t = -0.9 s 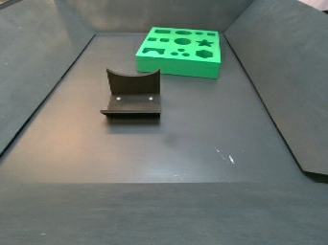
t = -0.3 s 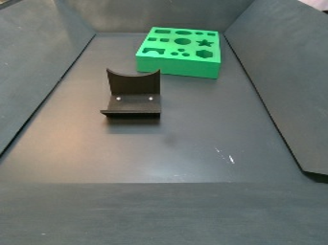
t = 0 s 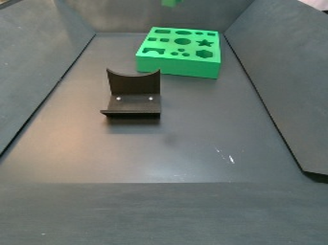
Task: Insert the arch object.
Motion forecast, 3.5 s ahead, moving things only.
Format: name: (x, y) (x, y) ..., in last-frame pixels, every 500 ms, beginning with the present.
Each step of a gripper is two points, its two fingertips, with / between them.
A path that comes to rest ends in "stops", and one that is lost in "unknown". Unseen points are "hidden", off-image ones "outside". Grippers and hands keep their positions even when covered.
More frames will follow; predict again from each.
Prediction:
green arch peg: (171, 2) (169, 8) (168, 15) (168, 26) (164, 31) (156, 32) (155, 38) (161, 46)
green block with shaped holes: (179, 52) (179, 52) (179, 52) (179, 52) (179, 52) (179, 52) (181, 52) (186, 53)
robot gripper: outside outside (164, 12)/(166, 9) (159, 25)/(165, 22) (153, 30)/(160, 27) (145, 32)/(153, 29) (143, 40)/(151, 36) (150, 50)/(156, 46)

